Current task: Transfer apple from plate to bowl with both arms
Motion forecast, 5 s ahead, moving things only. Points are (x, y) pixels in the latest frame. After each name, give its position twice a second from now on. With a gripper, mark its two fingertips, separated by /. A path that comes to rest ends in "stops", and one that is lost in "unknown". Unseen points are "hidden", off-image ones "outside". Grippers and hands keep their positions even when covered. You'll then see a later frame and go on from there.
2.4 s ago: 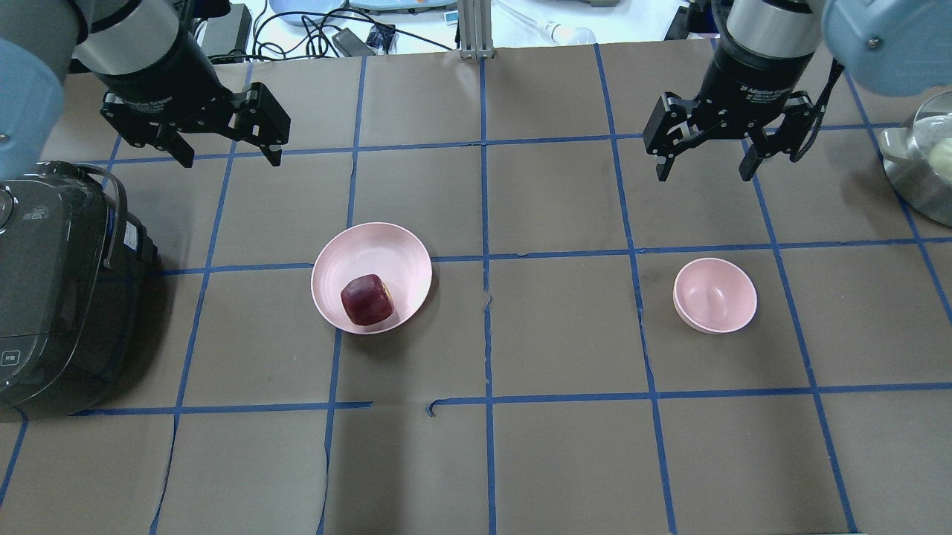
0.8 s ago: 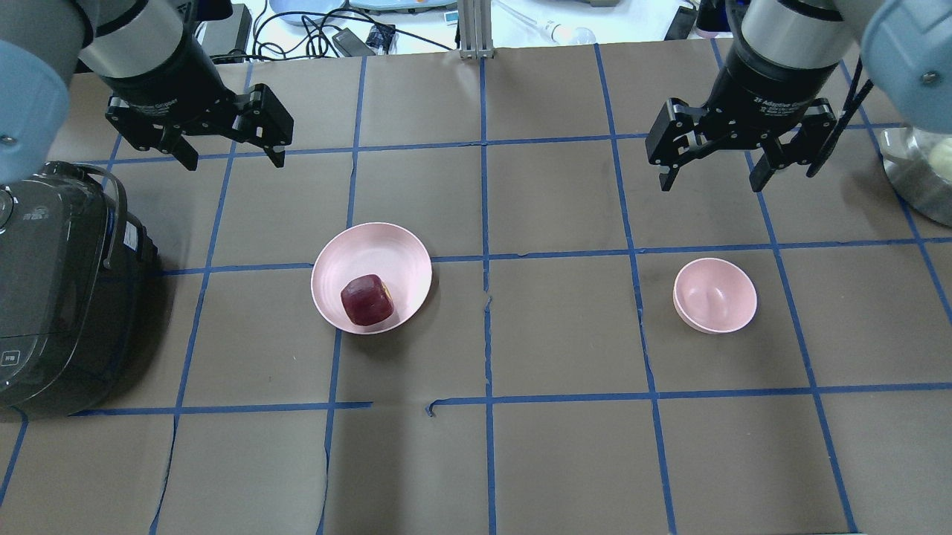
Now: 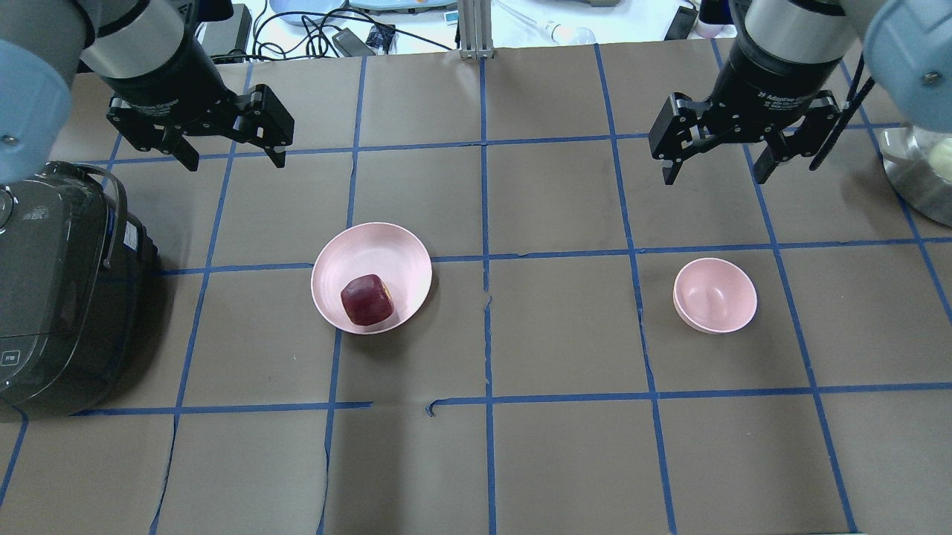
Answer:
dark red apple: (366, 300) (366, 300) (366, 300) (366, 300) (366, 300) (371, 300) (373, 303) (373, 305) (368, 296) (360, 281) (350, 263)
small pink bowl: (714, 296) (714, 296) (714, 296) (714, 296) (714, 296) (714, 296) (713, 296) (706, 299) (684, 286) (631, 283) (552, 290)
robot's left gripper: (200, 165)/(279, 161) (201, 169)/(281, 162) (229, 202)/(303, 187) (294, 263)/(354, 245) (320, 300)/(375, 281) (345, 297)/(393, 272) (347, 301)/(395, 276) (351, 312)/(397, 292) (357, 311)/(396, 299) (346, 275)/(387, 266) (330, 262)/(374, 256)
robot's right gripper: (672, 179)/(755, 179) (671, 181)/(753, 181) (671, 194)/(748, 195) (705, 255)/(770, 256) (707, 293)/(766, 296) (709, 299)/(768, 301) (715, 302)/(770, 302) (733, 309)/(745, 309) (731, 300)/(734, 300) (662, 283)/(665, 283) (578, 295)/(581, 295)

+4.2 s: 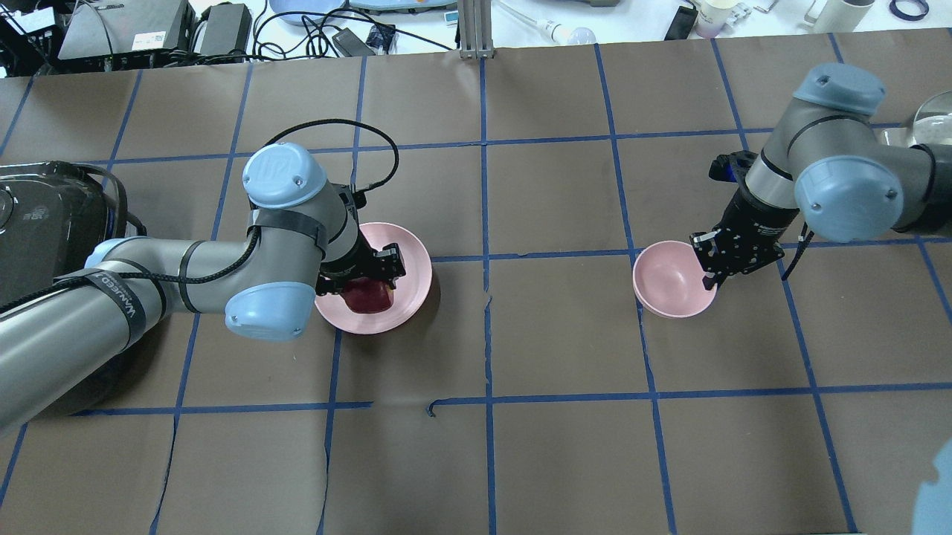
dark red apple: (366, 291) (355, 273) (360, 262) (398, 268) (436, 273) (481, 277) (516, 281) (532, 289) stops
small pink bowl: (674, 279) (594, 286) (538, 292) stops
robot's left gripper: (351, 296)/(392, 285) (336, 267)/(379, 259) (333, 260)/(377, 256) (365, 257)/(410, 258) (401, 259)/(447, 259) (463, 277)/(509, 272) (496, 280)/(540, 271) (508, 291)/(552, 282) (504, 284)/(558, 273) (436, 247)/(494, 241) (317, 213)/(381, 212)
robot's right gripper: (709, 286)/(712, 287) (613, 286)/(615, 286) (571, 301)/(574, 301) (575, 291)/(606, 293) (627, 229)/(694, 232) (669, 197)/(751, 200) (681, 197)/(769, 201) (683, 185)/(771, 189) (686, 178)/(774, 181) (686, 173)/(774, 176) (687, 170)/(776, 173)

